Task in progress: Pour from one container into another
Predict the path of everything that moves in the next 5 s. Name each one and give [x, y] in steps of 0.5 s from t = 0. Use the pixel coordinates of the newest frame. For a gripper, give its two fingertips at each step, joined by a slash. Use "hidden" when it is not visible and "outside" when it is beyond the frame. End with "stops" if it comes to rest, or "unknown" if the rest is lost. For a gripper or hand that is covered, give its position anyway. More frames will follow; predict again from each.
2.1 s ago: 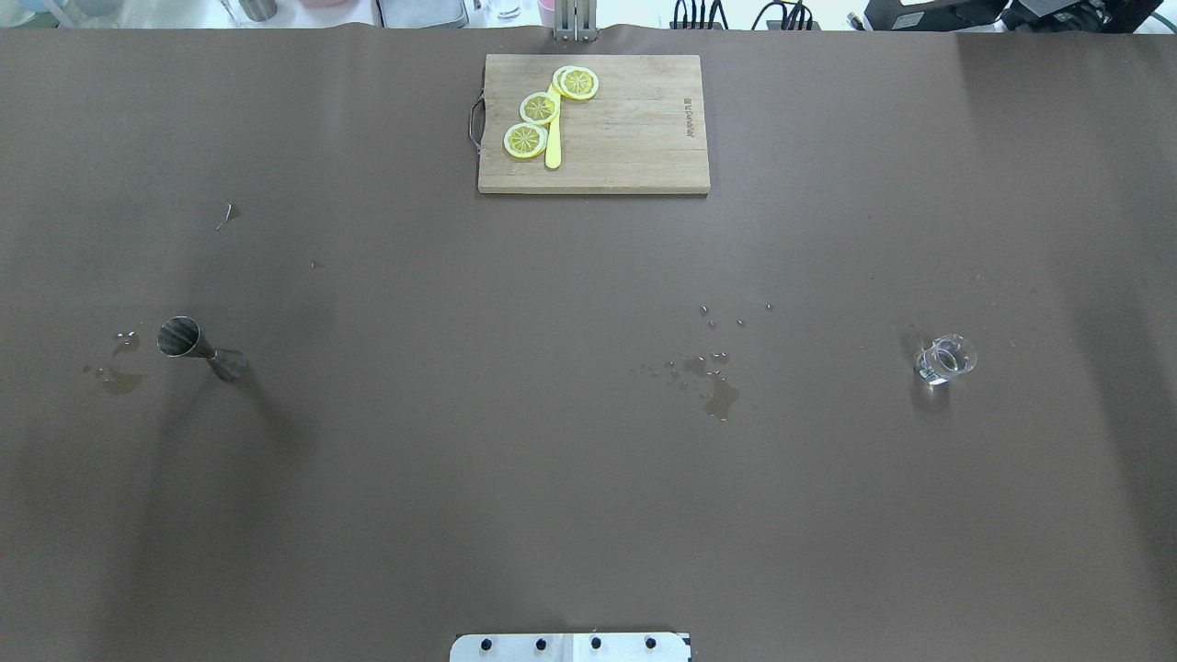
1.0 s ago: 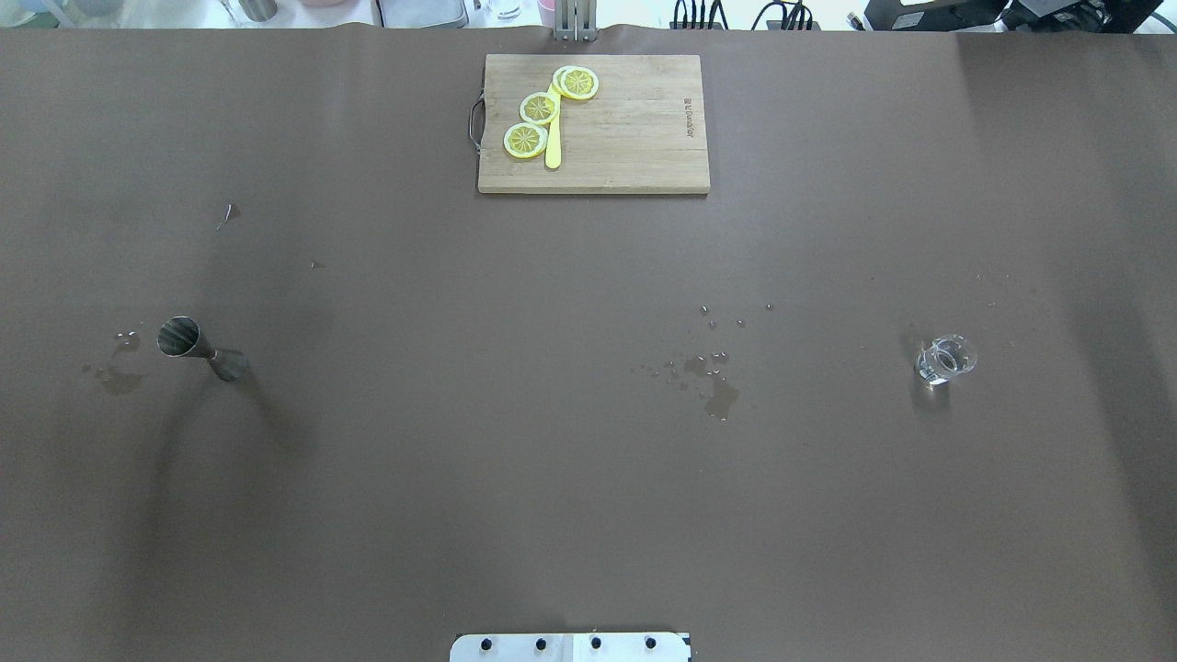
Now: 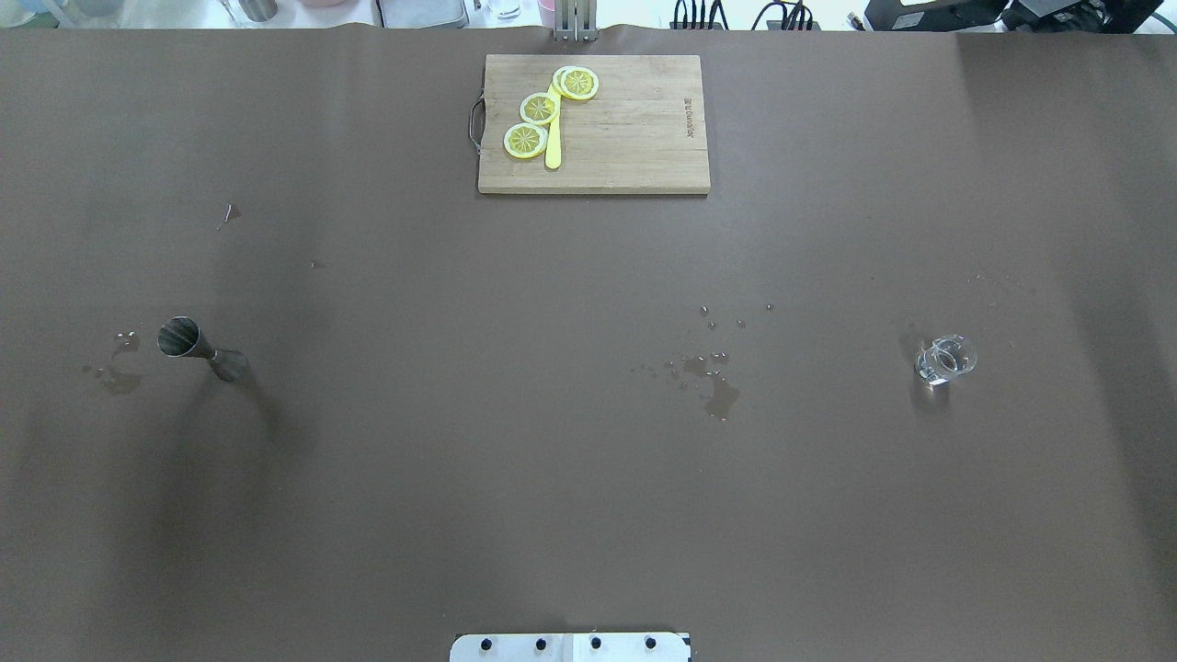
robot's left gripper: outside outside outside/[12, 264] [11, 320]/[88, 300] [26, 373]/[109, 357] [29, 400]/[110, 397] [55, 360]/[133, 360] [96, 356]/[171, 351] [143, 366]/[211, 356] [165, 370]/[232, 361] [172, 365]/[238, 357]
robot's right gripper: outside outside outside outside outside outside [1156, 299]/outside [1139, 301]/outside [1117, 319]/[1154, 271] [1104, 345]/[1135, 295] [1081, 366]/[1111, 317]

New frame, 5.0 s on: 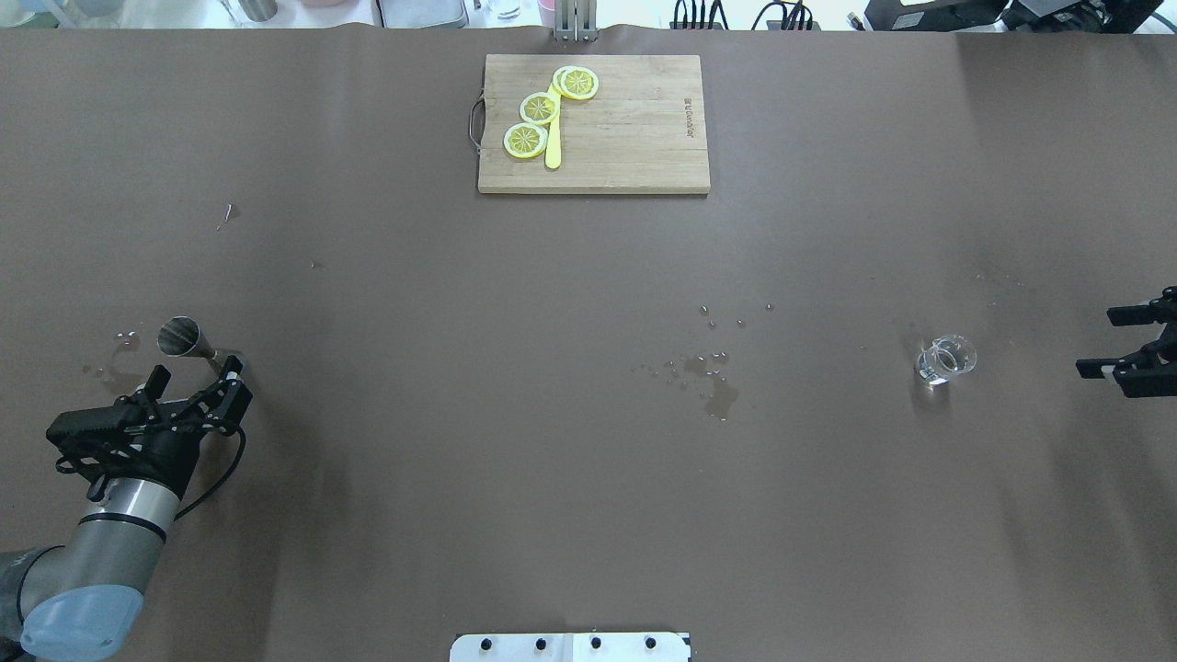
steel double-cone jigger: [202, 349] [202, 349] [202, 347] [202, 344] [204, 321] [207, 269] [327, 206] [470, 164] [539, 162] [551, 184] [554, 225]
robot's left gripper: [172, 365]/[238, 357] [169, 353]/[236, 344] [182, 344]/[241, 335] [213, 333]/[236, 329] [205, 307]/[221, 306] [205, 260]/[222, 261] [332, 191]/[347, 198] [493, 154]/[506, 163] [560, 155]/[573, 165] [570, 185]/[582, 195] [568, 236]/[580, 246]
robot's right gripper: [1083, 365]/[1113, 317] [1020, 373]/[1056, 331] [976, 370]/[1019, 331] [948, 371]/[992, 332] [941, 377]/[985, 338] [928, 372]/[972, 333] [924, 369]/[967, 329] [920, 369]/[963, 329] [916, 372]/[958, 331] [910, 374]/[951, 335] [910, 371]/[945, 337]

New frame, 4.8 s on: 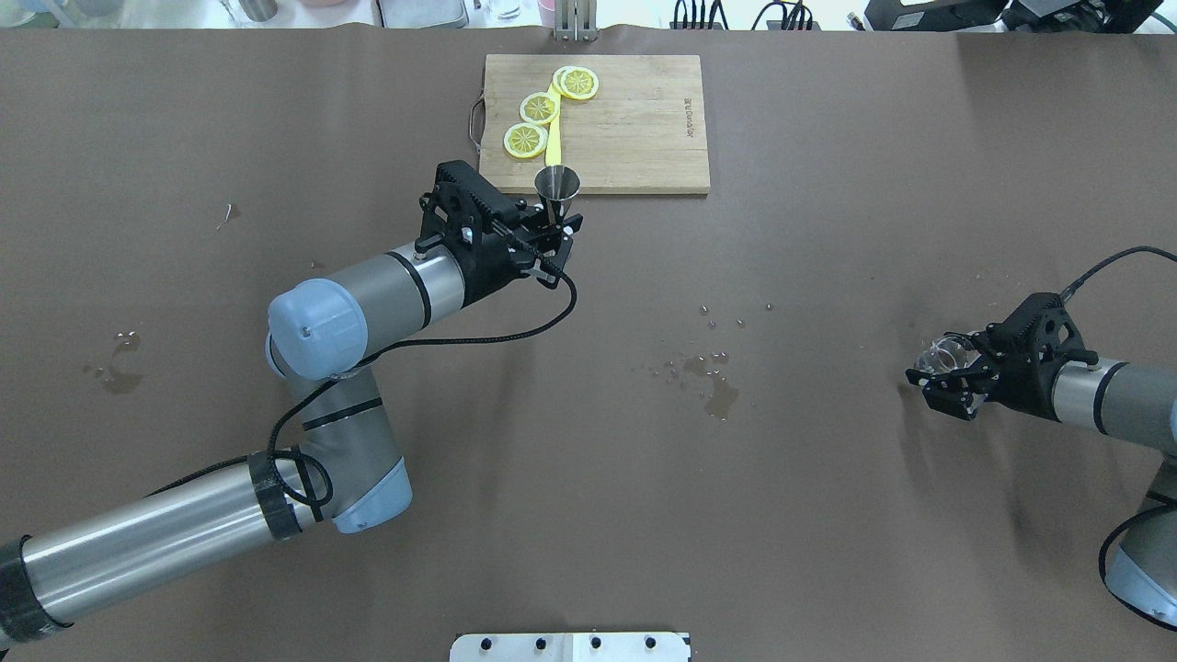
steel double-cone jigger: [557, 206] [548, 267] [553, 285] [579, 264] [588, 256] [586, 252] [575, 237] [578, 231] [582, 227] [594, 223] [626, 229]
small clear glass cup: [945, 360] [945, 360] [948, 359] [950, 359] [951, 359] [951, 357] [946, 355] [947, 350] [949, 344] [955, 335] [960, 331]
robot's left gripper: [569, 210]/[581, 220] [563, 284]/[574, 296] [564, 287]/[575, 299] [596, 250]/[608, 262] [594, 249]/[606, 260] [589, 237]/[601, 249] [581, 226]/[594, 238] [575, 218]/[588, 229] [581, 210]/[594, 222] [595, 210]/[608, 221] [645, 224]/[657, 235]
robot's right gripper: [910, 372]/[947, 336] [911, 369]/[944, 337] [914, 369]/[945, 338] [917, 369]/[947, 340] [917, 368]/[944, 341] [918, 365]/[940, 342] [917, 363]/[939, 340] [916, 359]/[937, 334] [920, 352]/[940, 325] [931, 340]/[952, 313] [932, 344]/[951, 317]

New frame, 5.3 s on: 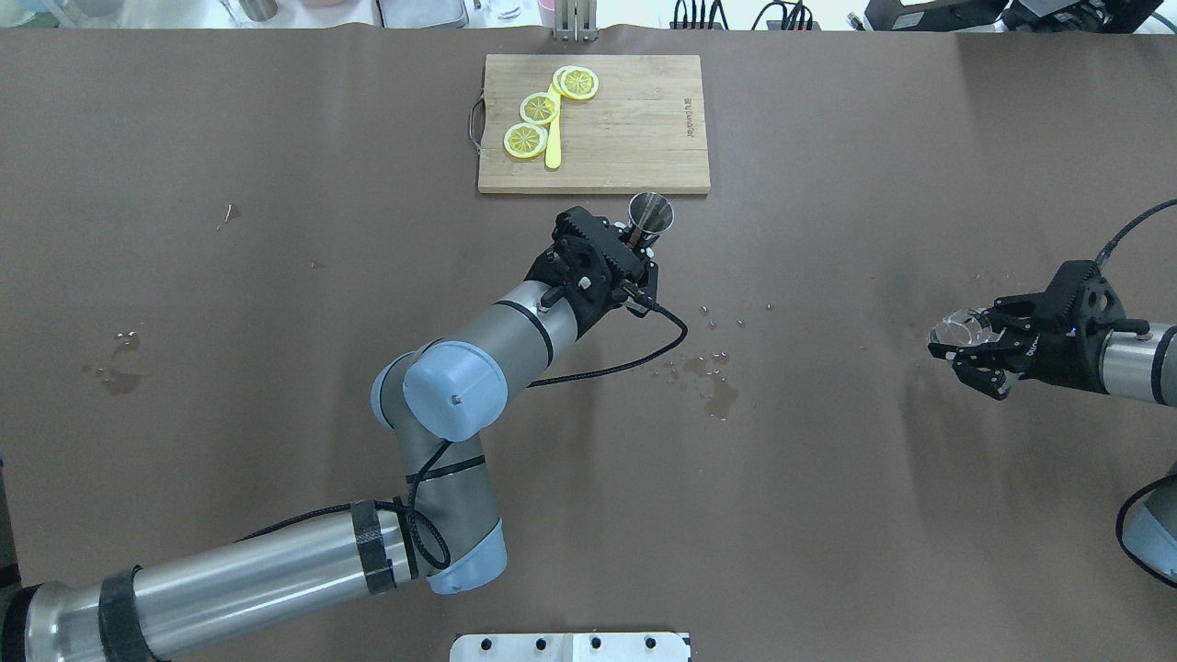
steel double-cone jigger: [645, 235] [665, 249] [672, 252] stops
small clear glass cup: [960, 333] [945, 335] [916, 321] [895, 287] [897, 253] [891, 239] [871, 225] [842, 209] [812, 194] [790, 192] [769, 192]
robot's right gripper: [926, 344]/[945, 317] [918, 349]/[933, 320] [890, 338]/[901, 307] [869, 299]/[877, 266] [873, 276]/[881, 240] [874, 272]/[880, 233] [846, 256]/[852, 215] [814, 239]/[819, 198] [793, 232]/[796, 191] [776, 230]/[780, 188] [763, 233]/[765, 191]

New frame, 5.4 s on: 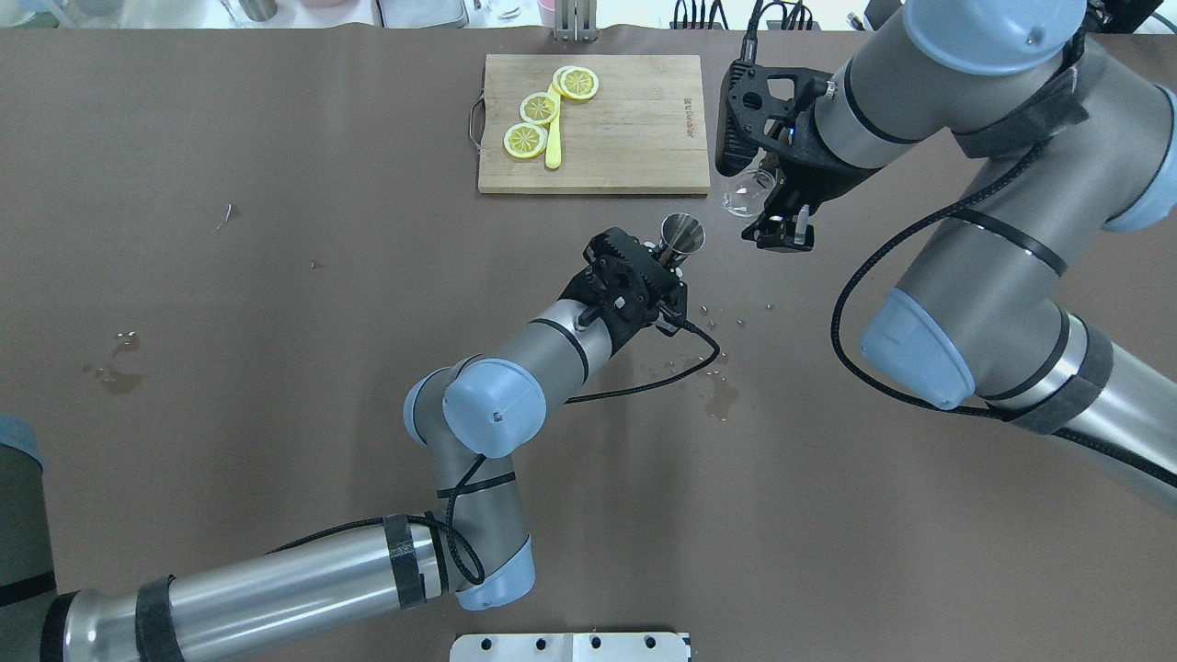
small clear glass cup: [752, 191] [738, 197] [732, 200] [725, 199] [724, 196] [727, 192] [724, 197] [719, 206] [714, 208] [706, 206] [716, 191]
robot's right gripper: [750, 236]/[753, 193] [739, 241]/[741, 199] [731, 243]/[733, 201] [726, 243]/[728, 201] [723, 238]/[726, 196] [734, 233]/[738, 191] [735, 235]/[738, 193] [729, 243]/[732, 200] [723, 245]/[727, 202] [715, 251]/[719, 207] [722, 232]/[726, 187]

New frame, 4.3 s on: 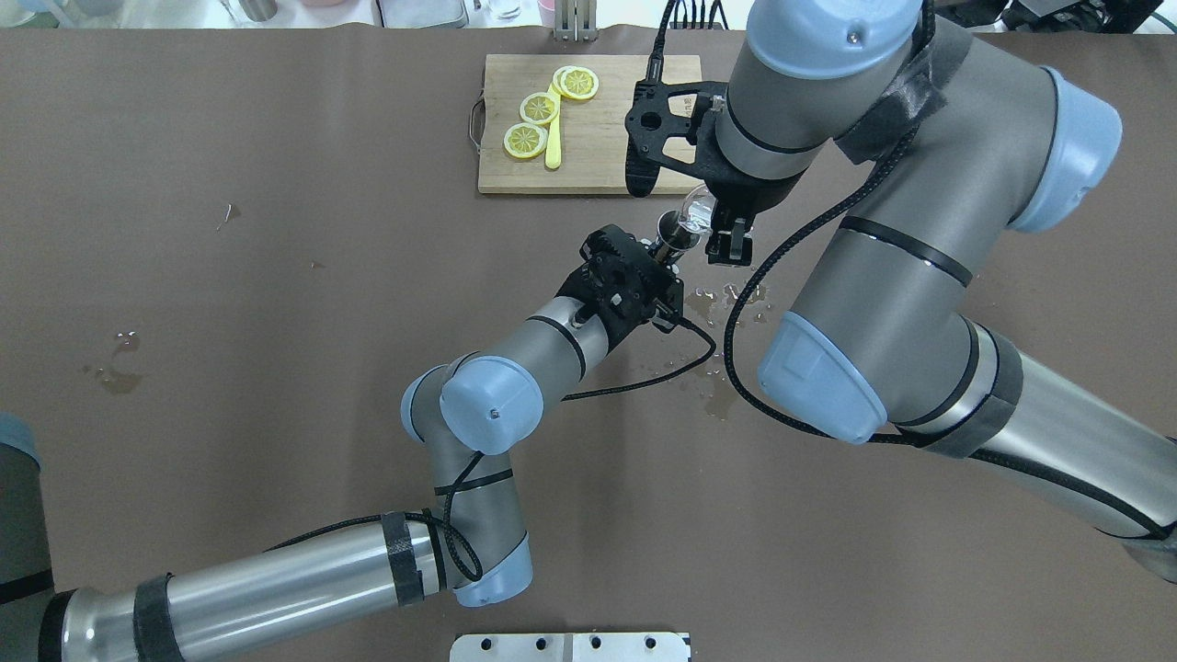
steel double-cone jigger: [671, 252] [669, 249] [662, 240] [603, 163] [544, 87] [487, 94] [469, 106] [440, 117] [415, 122] [370, 126] [345, 173]
small clear glass cup: [704, 210] [710, 199] [726, 181] [778, 191] [831, 201] [854, 210] [867, 218] [897, 267] [922, 287] [942, 300] [944, 305]
robot's left gripper: [669, 240]/[681, 251] [667, 238]/[680, 250] [659, 226]/[671, 238] [603, 168]/[616, 179] [541, 72]/[555, 84] [490, 86]/[503, 98] [457, 107]/[470, 119] [453, 112]/[467, 123] [426, 116]/[440, 125] [378, 130]/[395, 135] [354, 183]/[370, 186]
robot's right gripper: [716, 250]/[720, 207] [720, 242]/[724, 198] [732, 223]/[736, 178] [772, 218]/[775, 173] [817, 235]/[820, 192] [831, 239]/[840, 199] [850, 256]/[860, 218] [874, 288]/[881, 252] [901, 303]/[906, 269] [925, 320]/[930, 286] [933, 328]/[937, 296]

